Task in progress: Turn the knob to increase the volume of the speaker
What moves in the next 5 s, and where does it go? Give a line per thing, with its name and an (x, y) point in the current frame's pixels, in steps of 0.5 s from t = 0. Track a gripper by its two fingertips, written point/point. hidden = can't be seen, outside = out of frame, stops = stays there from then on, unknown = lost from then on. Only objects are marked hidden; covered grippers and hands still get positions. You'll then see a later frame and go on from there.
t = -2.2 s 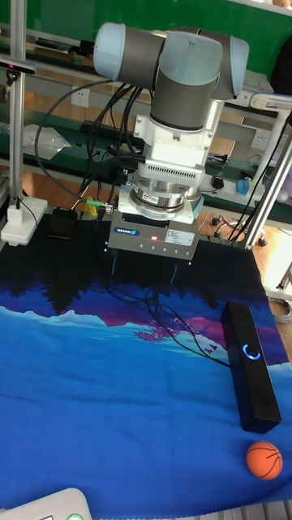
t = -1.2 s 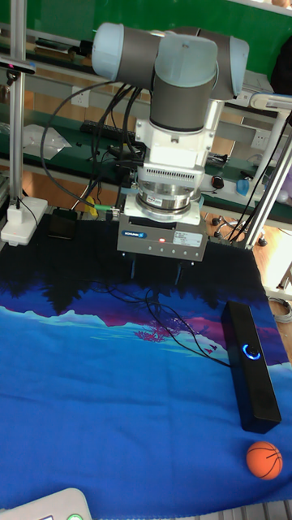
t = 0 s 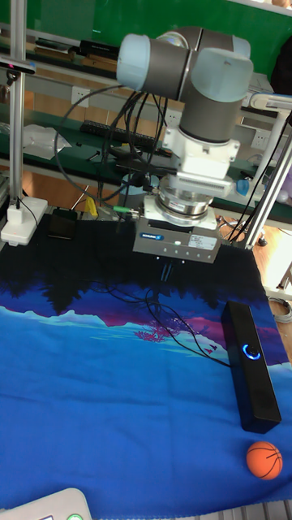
robot gripper: (162, 280)/(166, 281) (173, 278)/(177, 279) (185, 276)/(189, 277) (182, 275)/(186, 275) (180, 276)/(184, 277) (176, 279)/(180, 279) (172, 281)/(176, 281) (173, 281)/(176, 281) (178, 285)/(182, 285) (208, 305)/(211, 305) (234, 321)/(238, 321)

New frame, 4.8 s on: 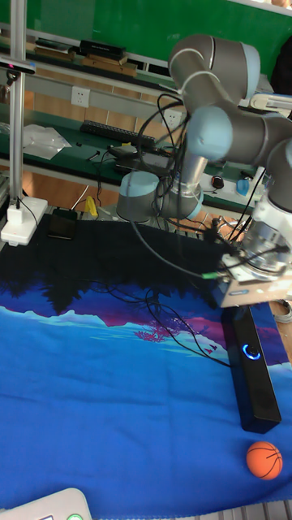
robot gripper: (233, 320)/(236, 319) (237, 324)/(240, 323) (241, 328)/(245, 327) (245, 330)/(249, 330) (250, 333)/(254, 332) (260, 342)/(264, 342) (261, 345)/(265, 345) (259, 346)/(263, 346) (258, 347)/(261, 347) (259, 349)/(263, 348) (261, 351)/(264, 350)

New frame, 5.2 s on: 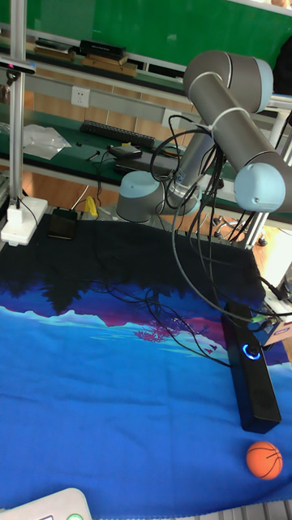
robot gripper: (261, 351)/(265, 350) (261, 351)/(264, 350) (260, 351)/(263, 350) (256, 350)/(260, 349) (252, 348)/(255, 348) (248, 346)/(252, 346) stops

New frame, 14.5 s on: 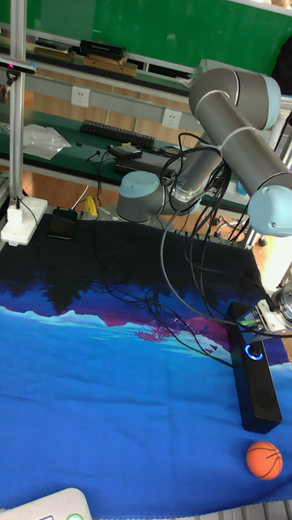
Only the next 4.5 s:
robot gripper: (250, 346)/(254, 345) (245, 344)/(249, 343) (240, 342)/(244, 341) (234, 341)/(238, 340) (226, 342)/(230, 342) (221, 343)/(224, 343) (218, 345)/(222, 345) (216, 347)/(219, 347) (207, 365)/(211, 365) (198, 382)/(202, 383)

